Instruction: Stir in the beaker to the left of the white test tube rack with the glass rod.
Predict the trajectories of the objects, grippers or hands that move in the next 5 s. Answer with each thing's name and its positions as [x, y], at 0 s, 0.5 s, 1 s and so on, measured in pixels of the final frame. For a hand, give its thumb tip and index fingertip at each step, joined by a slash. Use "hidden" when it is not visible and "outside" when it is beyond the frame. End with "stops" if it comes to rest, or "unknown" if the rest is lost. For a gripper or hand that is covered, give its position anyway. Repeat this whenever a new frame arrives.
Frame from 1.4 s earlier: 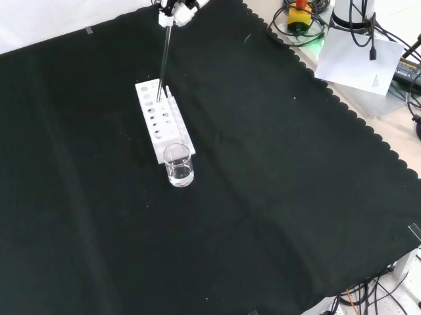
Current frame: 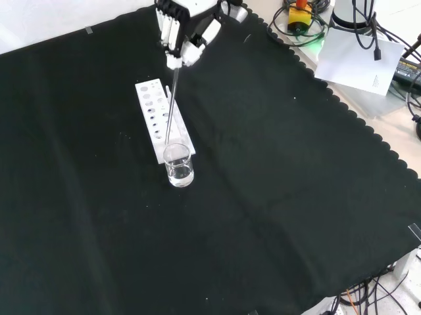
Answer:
glass stirring rod: [173, 100] [179, 116] [180, 124] [176, 128] [172, 132] [177, 133] [181, 138] [170, 136] [175, 133] [178, 133] [166, 133]
white five-fingered robot hand: [184, 60]/[175, 64] [189, 79]/[180, 85] [189, 89]/[180, 94] [184, 95]/[175, 100] [179, 101]/[170, 106] [184, 103]/[176, 108] [189, 110]/[180, 115] [174, 106]/[165, 112] [182, 102]/[172, 107] [185, 102]/[176, 107] [169, 102]/[160, 108]

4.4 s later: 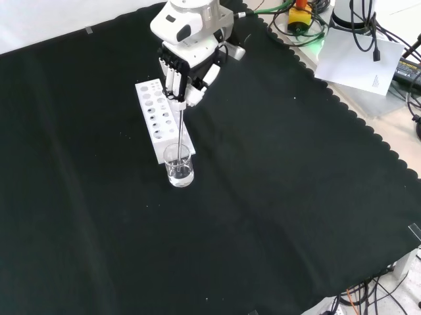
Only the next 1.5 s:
glass stirring rod: [181, 133] [169, 133] [173, 127] [184, 129]
white five-fingered robot hand: [188, 102]/[179, 107] [172, 102]/[163, 108] [177, 93]/[168, 98] [192, 96]/[183, 101]

